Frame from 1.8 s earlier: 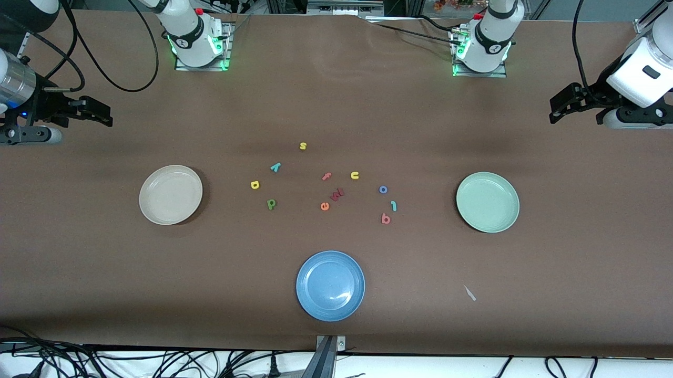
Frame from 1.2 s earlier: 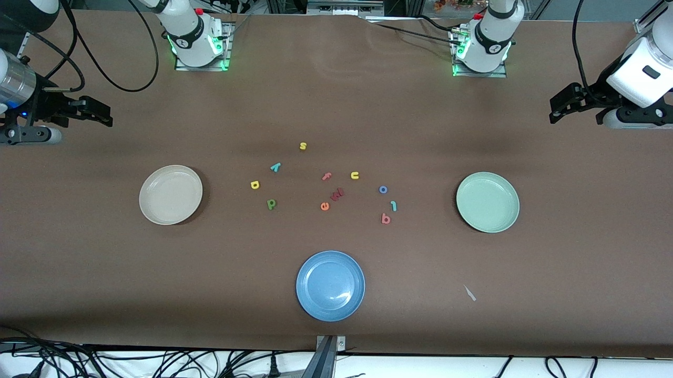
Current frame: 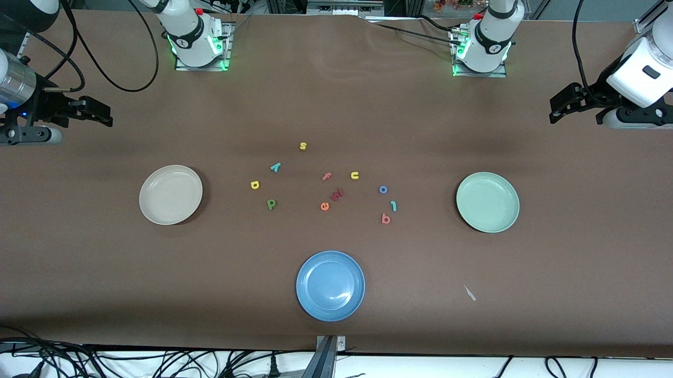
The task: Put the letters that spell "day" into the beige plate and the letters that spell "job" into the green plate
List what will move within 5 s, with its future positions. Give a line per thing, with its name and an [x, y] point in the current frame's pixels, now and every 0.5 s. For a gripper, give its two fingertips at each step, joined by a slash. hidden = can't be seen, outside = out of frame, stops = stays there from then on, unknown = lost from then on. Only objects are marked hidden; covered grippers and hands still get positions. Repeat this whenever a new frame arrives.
robot's left gripper: [551, 121]/[593, 121] [551, 121]/[593, 121] [551, 121]/[593, 121] [543, 120]/[585, 122] [515, 129]/[554, 133] [449, 152]/[483, 161] [405, 184]/[435, 192] [381, 191]/[411, 195] [381, 198]/[405, 201] [382, 201]/[400, 203] [385, 202]/[399, 203]
robot's right gripper: [70, 124]/[110, 123] [70, 124]/[110, 123] [70, 124]/[110, 123] [72, 121]/[112, 120] [73, 122]/[113, 121] [102, 134]/[139, 131] [145, 160]/[180, 159] [198, 177]/[229, 179] [221, 176]/[249, 179] [233, 177]/[260, 180] [238, 178]/[264, 180]

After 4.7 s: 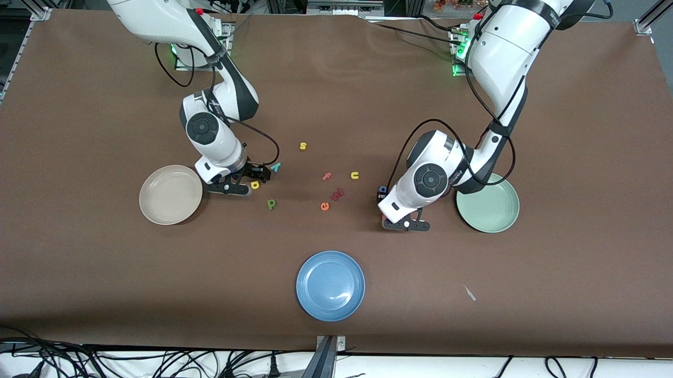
yellow letter a: [254, 185] [254, 185] [254, 185] [254, 185] [254, 185] [254, 185] [254, 185] [254, 185] [254, 185] [243, 187] [213, 185]
robot's left gripper: [383, 202]/[400, 203] [386, 202]/[398, 202] [388, 204]/[392, 204] [402, 207]/[405, 207] [450, 198]/[454, 198] [498, 197]/[502, 197] [492, 190]/[496, 190] [484, 185]/[489, 185] [471, 185]/[495, 187] [435, 178]/[464, 176] [385, 179]/[411, 172]
robot's right gripper: [237, 178]/[263, 181] [239, 179]/[265, 180] [240, 181]/[265, 180] [241, 183]/[264, 181] [244, 184]/[262, 183] [246, 185]/[259, 183] [247, 185]/[257, 184] [248, 185]/[257, 184] [249, 185]/[256, 184] [245, 185]/[253, 184] [207, 184]/[215, 183]

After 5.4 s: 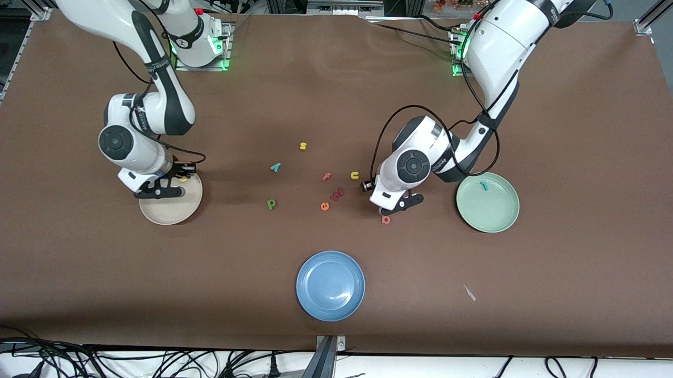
robot's left gripper: [366, 186]/[387, 178] [375, 193]/[392, 188] [374, 192]/[390, 187] [378, 191]/[384, 188] [393, 190]/[400, 188] [449, 201]/[457, 201] [481, 202]/[488, 203] [469, 199]/[476, 200] [461, 197]/[471, 199] [452, 202]/[480, 207] [430, 206]/[460, 214]
robot's right gripper: [180, 176]/[188, 176] [171, 175]/[192, 175] [209, 170]/[234, 178] [249, 168]/[270, 183] [263, 166]/[282, 183] [265, 166]/[283, 182] [267, 165]/[283, 179] [270, 165]/[284, 176] [275, 169]/[281, 174] [274, 167]/[279, 171] [231, 172]/[237, 175]

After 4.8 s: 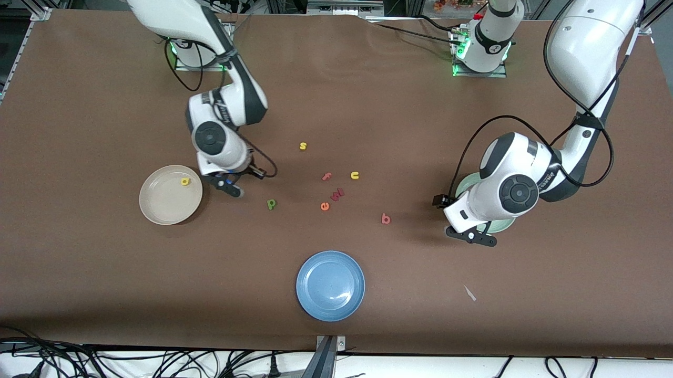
robot's left gripper: [438, 205]/[467, 212] [394, 203]/[423, 215] [378, 219]/[406, 230] [377, 221]/[404, 232] [373, 219]/[397, 225] [375, 217]/[396, 222] [379, 218]/[392, 221] [384, 220]/[391, 222] [423, 230]/[431, 232] [469, 221]/[477, 223] [491, 205]/[498, 207]
robot's right gripper: [248, 170]/[254, 173] [202, 175]/[209, 177] [175, 184]/[183, 185] [166, 192]/[192, 193] [201, 195]/[229, 198] [228, 197]/[256, 195] [239, 199]/[267, 193] [250, 207]/[277, 201] [257, 209]/[280, 203] [259, 209]/[279, 203] [264, 208]/[279, 204]

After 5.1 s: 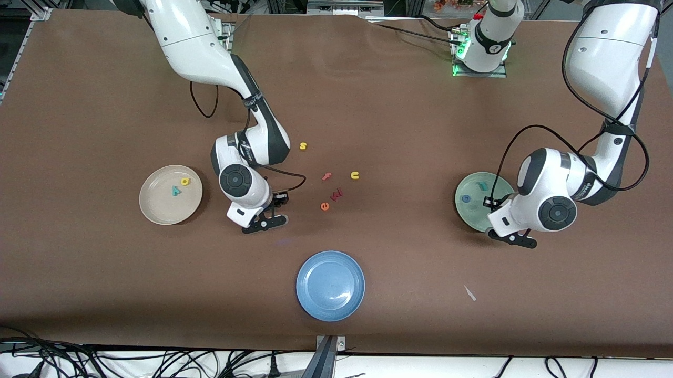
robot's left gripper: [490, 203]/[498, 205] [491, 204]/[498, 205] [488, 204]/[496, 205] [481, 204]/[500, 208] [489, 199]/[521, 208] [522, 184]/[563, 193] [539, 180]/[580, 187] [529, 172]/[570, 171] [536, 139]/[577, 140] [561, 128]/[604, 130] [567, 127]/[610, 130]
robot's right gripper: [264, 208]/[278, 205] [267, 208]/[275, 206] [246, 209]/[254, 208] [200, 201]/[208, 201] [172, 194]/[185, 195] [166, 188]/[196, 190] [170, 174]/[203, 176] [161, 156]/[197, 158] [100, 139]/[138, 141] [85, 125]/[125, 127] [75, 131]/[115, 132]

